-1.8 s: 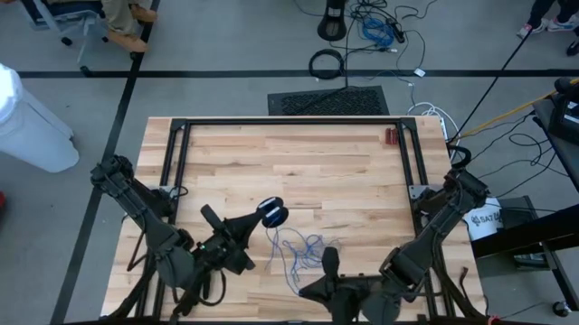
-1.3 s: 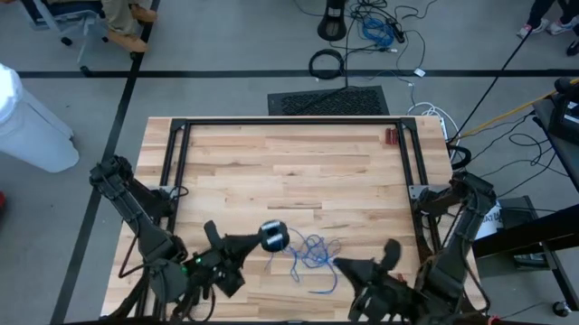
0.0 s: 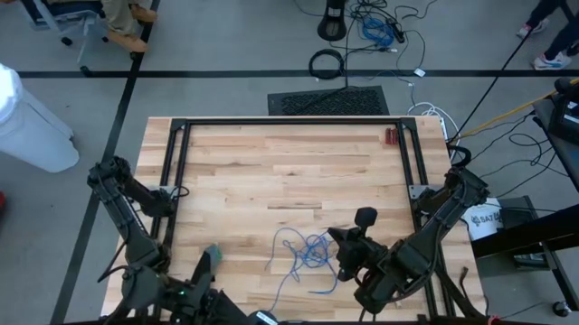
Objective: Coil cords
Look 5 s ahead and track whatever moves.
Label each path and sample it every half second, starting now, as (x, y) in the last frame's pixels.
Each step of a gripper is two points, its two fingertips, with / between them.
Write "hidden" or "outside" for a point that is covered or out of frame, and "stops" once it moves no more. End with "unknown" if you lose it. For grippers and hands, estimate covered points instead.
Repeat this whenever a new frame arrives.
black wire spool: (263, 321) (266, 308) (275, 260) (279, 233) (280, 229) (280, 228) (282, 229) (284, 235) (286, 238) (282, 229) (276, 227)
robot's left gripper: outside (254, 313)/(254, 314) (266, 261)/(266, 261) (268, 228)/(268, 228) (268, 229)/(268, 229) (269, 229)/(269, 229) (267, 227)/(268, 228) (272, 238)/(272, 238) (273, 238)/(273, 238) (270, 227)/(270, 227) (265, 220)/(265, 220)
robot's right gripper: (330, 228)/(330, 228) (328, 233)/(329, 229) (325, 249)/(326, 243) (296, 235)/(300, 231) (275, 248)/(281, 239) (273, 250)/(279, 239) (279, 248)/(285, 239) (279, 247)/(285, 238) (279, 244)/(280, 244) (278, 270)/(279, 270) (293, 297)/(293, 297)

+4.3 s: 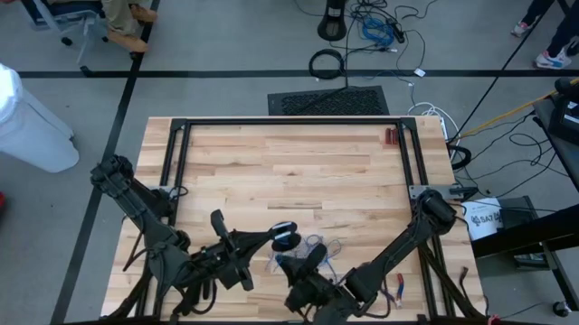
black wire spool: (285, 237) (277, 218) (275, 239) (271, 252) (273, 264) (277, 254) (283, 258) (292, 284) (296, 283) (297, 280) (298, 277)
robot's left gripper: (272, 234)/(272, 234) (265, 219)/(265, 219) (264, 240)/(264, 240) (258, 251)/(258, 251) (259, 262)/(259, 262) (259, 252)/(259, 252) (271, 255)/(271, 255) (283, 278)/(283, 278) (287, 274)/(287, 275) (286, 277)/(286, 277) (288, 272)/(288, 272)
robot's right gripper: (277, 256)/(277, 256) (286, 296)/(286, 296) (298, 293)/(298, 293) (340, 280)/(340, 280) (370, 259)/(374, 251) (401, 272)/(404, 258) (395, 293)/(394, 281) (362, 273)/(363, 263) (333, 262)/(332, 253) (355, 249)/(353, 239) (345, 255)/(344, 246)

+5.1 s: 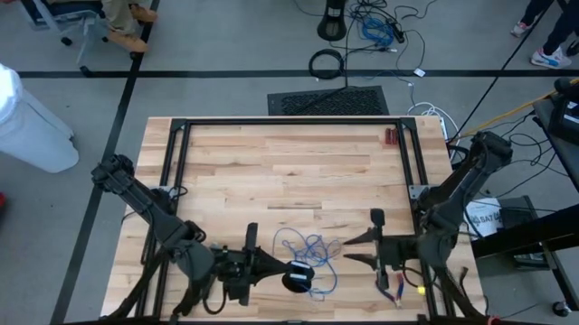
black wire spool: (299, 276) (303, 269) (304, 267) (305, 266) (304, 267) (302, 269) (305, 265) (317, 239) (329, 228) (335, 231) (338, 233)
robot's left gripper: (289, 269)/(289, 269) (294, 261)/(294, 261) (294, 261)/(294, 261) (294, 260)/(294, 261) (294, 260)/(294, 261) (294, 261)/(294, 261) (294, 259)/(294, 262) (293, 257)/(292, 272) (319, 254)/(318, 268) (331, 263)/(329, 279) (335, 260)/(331, 286)
robot's right gripper: (344, 256)/(343, 246) (329, 268)/(329, 259) (318, 278)/(318, 268) (317, 279)/(317, 266) (318, 274)/(319, 261) (309, 267)/(310, 260) (313, 258)/(313, 258) (329, 228)/(329, 228) (337, 223)/(337, 223) (348, 229)/(348, 229) (350, 230)/(350, 230)

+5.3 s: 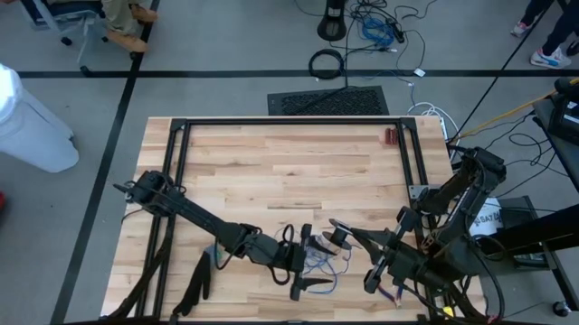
black wire spool: (339, 235) (334, 229) (329, 223) (329, 223) (327, 223) (327, 229) (327, 249) (327, 246) (321, 223) (317, 228) (312, 234)
robot's left gripper: (336, 257)/(332, 283) (335, 258)/(331, 281) (335, 255)/(332, 274) (335, 262)/(334, 264) (328, 275)/(328, 275) (302, 277)/(302, 277) (280, 232)/(280, 232) (305, 230)/(305, 230) (320, 234)/(320, 234) (322, 250)/(322, 250) (297, 252)/(298, 252)
robot's right gripper: (350, 230)/(350, 230) (349, 229)/(349, 229) (340, 219)/(340, 219) (340, 219)/(340, 219) (339, 220)/(339, 220) (338, 223)/(338, 223) (336, 244)/(336, 244) (337, 241)/(337, 241) (332, 219)/(332, 219) (328, 213)/(328, 213) (322, 228)/(322, 228)

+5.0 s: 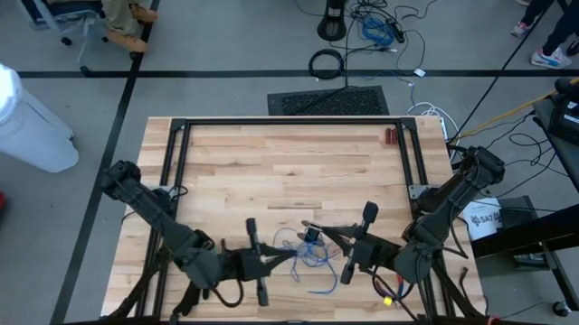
black wire spool: (312, 234) (311, 246) (310, 254) (311, 246) (312, 246) (313, 242) (320, 238) (329, 237) (332, 234) (327, 231) (315, 219)
robot's left gripper: (297, 252)/(298, 252) (286, 245)/(286, 245) (285, 246)/(285, 246) (289, 249)/(289, 249) (291, 245)/(291, 245) (298, 243)/(299, 248) (300, 236)/(302, 246) (314, 234)/(316, 243) (316, 237)/(316, 238) (320, 233)/(320, 233) (326, 229)/(326, 229)
robot's right gripper: (322, 228)/(322, 228) (316, 250)/(316, 250) (318, 247)/(318, 247) (319, 239)/(319, 239) (320, 239)/(320, 239) (320, 238)/(320, 238) (334, 232)/(334, 232) (342, 232)/(342, 232) (345, 230)/(345, 230) (336, 225)/(336, 225) (323, 213)/(323, 213)

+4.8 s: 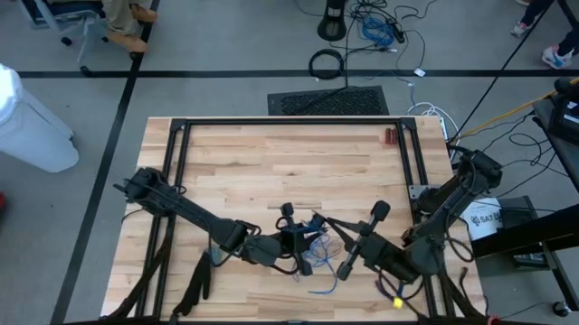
black wire spool: (317, 222) (312, 214) (310, 209) (312, 214) (311, 228) (309, 246) (316, 249) (325, 248) (334, 247) (345, 247) (355, 246)
robot's left gripper: (326, 230)/(326, 230) (326, 230)/(326, 230) (318, 237)/(318, 237) (299, 230)/(299, 231) (291, 229)/(291, 229) (288, 234)/(288, 234) (290, 238)/(291, 241) (292, 244)/(294, 251) (298, 242)/(300, 251) (310, 243)/(312, 256) (314, 248)/(316, 263)
robot's right gripper: (326, 218)/(326, 218) (320, 209)/(320, 209) (323, 206)/(323, 206) (323, 210)/(323, 210) (324, 226)/(324, 226) (318, 245)/(318, 245) (321, 248)/(321, 248) (329, 250)/(329, 250) (345, 242)/(345, 242) (359, 238)/(359, 238) (364, 240)/(364, 240)

